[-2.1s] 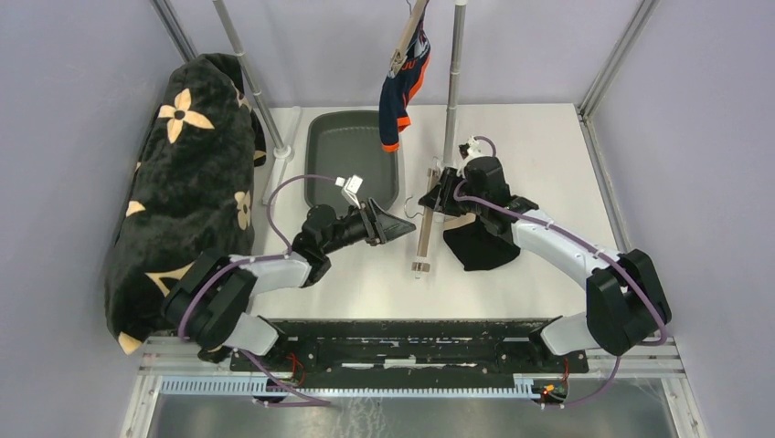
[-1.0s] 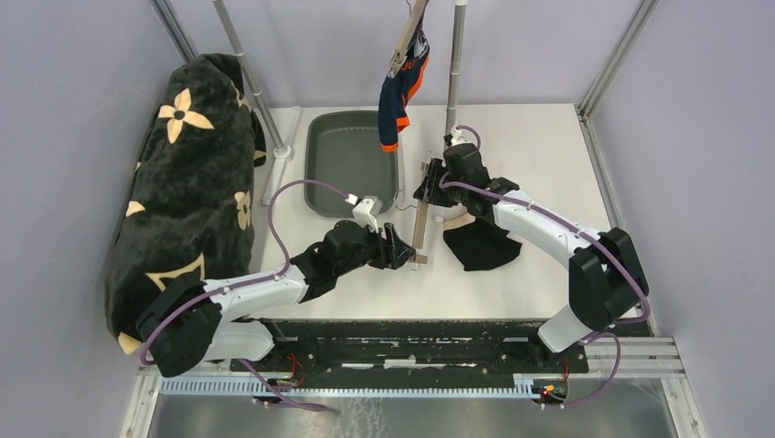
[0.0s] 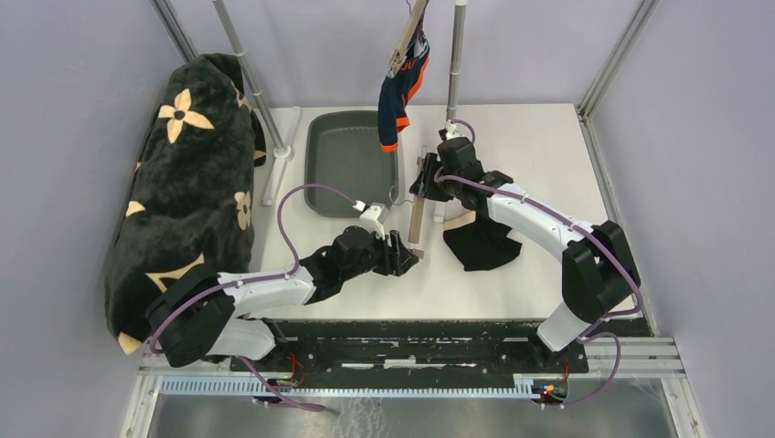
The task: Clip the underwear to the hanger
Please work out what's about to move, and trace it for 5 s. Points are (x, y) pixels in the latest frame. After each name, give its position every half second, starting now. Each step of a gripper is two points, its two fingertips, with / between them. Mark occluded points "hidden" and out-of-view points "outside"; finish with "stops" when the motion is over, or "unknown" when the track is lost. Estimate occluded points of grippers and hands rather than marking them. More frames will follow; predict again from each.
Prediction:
wooden clip hanger: (418, 206) (415, 202) (415, 203) (413, 199) (412, 196) (412, 196) (412, 196) (411, 182) (405, 170) (412, 175) (406, 169)
black underwear with beige waistband: (481, 242) (481, 242) (481, 242) (481, 242) (481, 242) (481, 242) (481, 241) (475, 234) (457, 241) (445, 240) (441, 242)
robot's left gripper: (401, 254)/(417, 258) (402, 251)/(418, 254) (411, 252)/(411, 252) (407, 248)/(407, 248) (407, 245)/(407, 245) (408, 245)/(408, 245) (407, 244)/(407, 244) (408, 231)/(408, 231) (401, 220)/(401, 220) (405, 228)/(405, 228) (400, 220)/(400, 220)
robot's right gripper: (413, 189)/(422, 191) (410, 190)/(419, 191) (410, 190)/(419, 191) (421, 184)/(452, 188) (461, 211)/(492, 216) (462, 210)/(487, 214) (469, 215)/(469, 215) (464, 207)/(464, 207) (442, 219)/(442, 219) (433, 219)/(433, 219) (430, 222)/(430, 222)

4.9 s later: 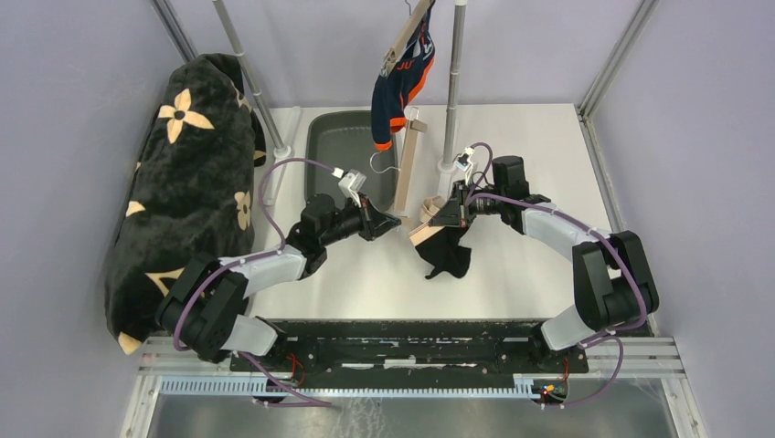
wooden clip hanger: (404, 168) (417, 177) (424, 182) (427, 185) (429, 186) (429, 185) (429, 186) (429, 185) (429, 186) (429, 194) (420, 208)
robot's left gripper: (399, 220)/(399, 220) (405, 228)/(405, 228) (408, 232)/(408, 232) (410, 234)/(410, 234) (410, 236)/(410, 236) (411, 236)/(411, 236) (411, 236)/(411, 236) (411, 236)/(411, 236) (410, 236)/(410, 236) (409, 233)/(413, 235) (407, 239)/(411, 243)

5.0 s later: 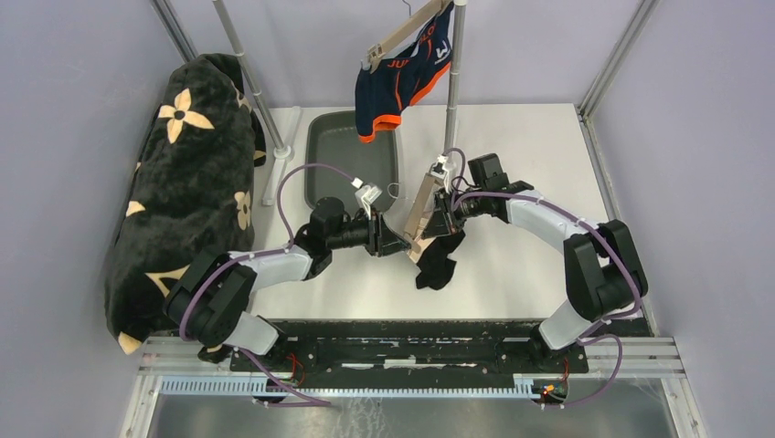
wooden clip hanger: (420, 207) (418, 221) (418, 221) (424, 221) (438, 220) (431, 235) (424, 239) (422, 238) (417, 237) (407, 241) (398, 257)
black underwear with beige waistband: (436, 255) (438, 259) (441, 256) (447, 255) (455, 256) (458, 267) (452, 269) (452, 269) (450, 267) (443, 268) (434, 287)
robot's left gripper: (406, 242)/(410, 245) (405, 256)/(410, 259) (410, 252)/(414, 255) (414, 253)/(421, 258) (393, 205)/(409, 210) (402, 196)/(416, 198) (406, 189)/(418, 193) (409, 190)/(413, 191) (406, 189)/(408, 189) (396, 195)/(398, 195) (394, 212)/(396, 212)
robot's right gripper: (423, 234)/(424, 233) (423, 218)/(439, 219) (415, 204)/(427, 213) (414, 199)/(415, 200) (425, 199)/(426, 200) (410, 218)/(411, 219) (399, 225)/(400, 225) (399, 224)/(400, 225) (402, 222)/(413, 224) (439, 211)/(459, 212) (419, 242)/(439, 236)

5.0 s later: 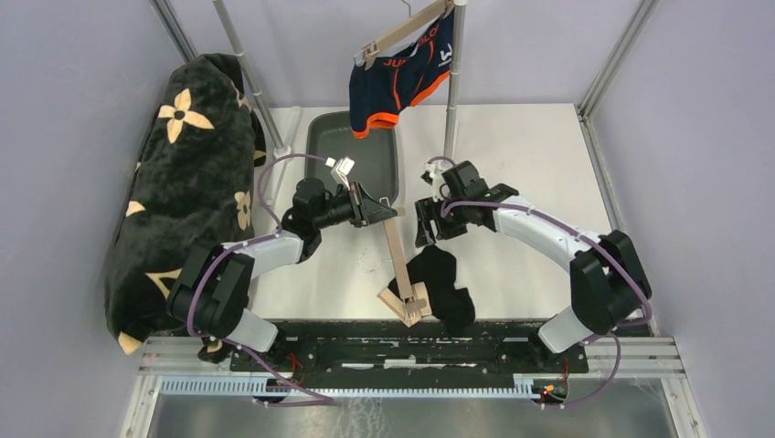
wooden clip hanger: (397, 259) (396, 261) (396, 262) (398, 259) (407, 272) (406, 271) (404, 270) (404, 266) (404, 260) (407, 256) (412, 256)
black underwear with beige waistband: (434, 289) (434, 290) (434, 290) (446, 274) (450, 283) (451, 283) (450, 283) (451, 278) (454, 270) (457, 259) (459, 257)
robot's left gripper: (394, 212)/(396, 212) (393, 216)/(395, 216) (392, 215)/(394, 215) (395, 214)/(397, 214) (408, 226)/(410, 226) (407, 224)/(408, 224) (404, 224)/(405, 224) (400, 220)/(401, 220) (401, 215)/(402, 215) (403, 213)/(404, 214) (407, 216)/(408, 217)
robot's right gripper: (417, 244)/(436, 237) (408, 267)/(426, 258) (413, 259)/(413, 259) (457, 219)/(457, 219) (443, 223)/(466, 222) (420, 243)/(440, 237) (418, 243)/(431, 238) (430, 237)/(430, 237) (442, 207)/(442, 207) (442, 192)/(442, 192) (451, 176)/(451, 176)

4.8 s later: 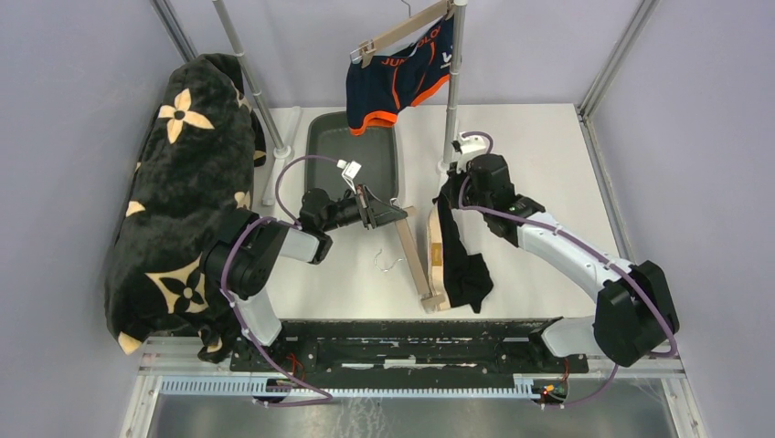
wooden clip hanger: (411, 255) (414, 258) (419, 261) (423, 261) (435, 263) (436, 263) (437, 264) (438, 247) (441, 242) stops
black underwear with beige waistband: (459, 258) (460, 256) (462, 254) (466, 258) (477, 265) (480, 266) (482, 267) (485, 260) stops
robot's left gripper: (406, 213)/(407, 214) (409, 217)/(409, 217) (417, 218)/(418, 219) (419, 218)/(420, 218) (435, 219)/(436, 219) (435, 225)/(436, 224) (439, 217)/(439, 217) (439, 200)/(439, 200) (441, 194)/(441, 194) stops
robot's right gripper: (444, 186)/(444, 186) (454, 176)/(454, 176) (448, 178)/(448, 178) (456, 189)/(456, 189) (482, 216)/(489, 217) (464, 204)/(483, 205) (442, 202)/(459, 202) (444, 216)/(460, 216) (428, 226)/(439, 224) (429, 222)/(430, 221) (431, 218)/(433, 218)

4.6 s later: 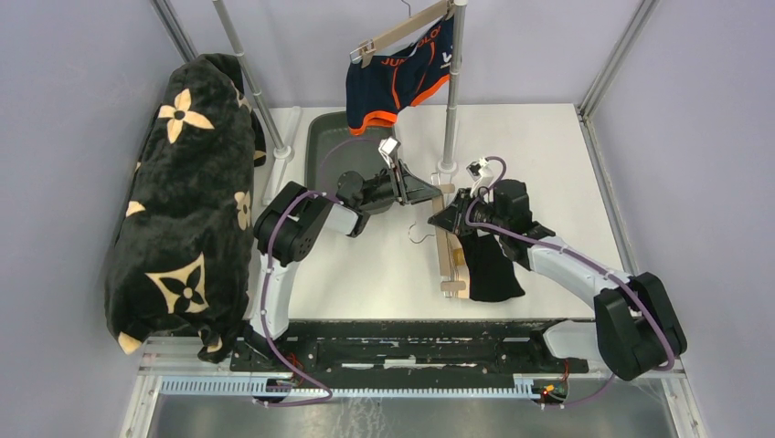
wooden clip hanger: (443, 238) (443, 238) (443, 237) (443, 237) (442, 237) (433, 242) (426, 248) stops
black underwear with beige waistband: (487, 258) (487, 258) (487, 258) (487, 258) (486, 258) (478, 263) (472, 269) (471, 271) (471, 272) (471, 272) (469, 266)
robot's left gripper: (442, 192)/(441, 191) (442, 191)/(441, 189) (441, 187)/(440, 185) (441, 185)/(440, 183) (440, 184)/(440, 184) (437, 186)/(437, 186) (422, 196)/(422, 196) (421, 203)/(421, 203) stops
robot's right gripper: (430, 220)/(432, 220) (431, 218)/(433, 218) (432, 218)/(433, 218) (431, 219)/(433, 219) (431, 218)/(433, 218) (442, 209)/(467, 207) (457, 204)/(483, 207) (444, 197)/(469, 197) (448, 209)/(463, 209) (456, 219)/(456, 219) (460, 188)/(460, 188)

